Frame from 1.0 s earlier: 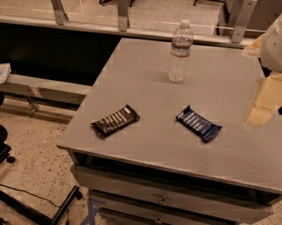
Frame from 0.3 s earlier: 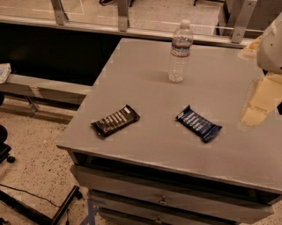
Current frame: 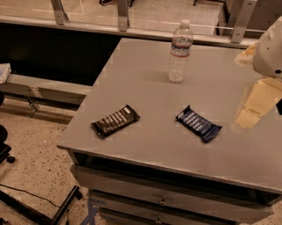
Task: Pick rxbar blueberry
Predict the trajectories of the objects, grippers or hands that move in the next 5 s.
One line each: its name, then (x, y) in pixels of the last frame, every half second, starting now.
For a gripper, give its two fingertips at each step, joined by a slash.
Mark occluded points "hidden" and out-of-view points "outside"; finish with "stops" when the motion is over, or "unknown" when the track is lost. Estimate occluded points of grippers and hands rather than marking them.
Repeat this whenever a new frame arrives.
robot gripper: (235, 130)/(235, 61) (227, 135)/(233, 71) (219, 140)/(232, 82) (207, 140)/(228, 87) (197, 137)/(222, 91) (191, 139)/(217, 95) (185, 140)/(211, 100) (181, 140)/(207, 102) (179, 138)/(204, 102) (180, 137)/(202, 105) (183, 133)/(200, 111)

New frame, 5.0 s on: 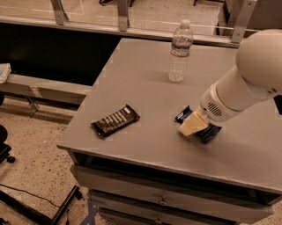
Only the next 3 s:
blue RXBAR blueberry bar: (198, 124) (198, 125) (200, 127) (209, 122) (218, 116) (221, 107) (223, 101)
robot gripper: (183, 133)/(200, 111) (187, 131)/(198, 116) (191, 131)/(200, 119) (199, 126)/(208, 113) (207, 119)/(215, 106) (210, 111)/(217, 98) (211, 105)/(219, 92)

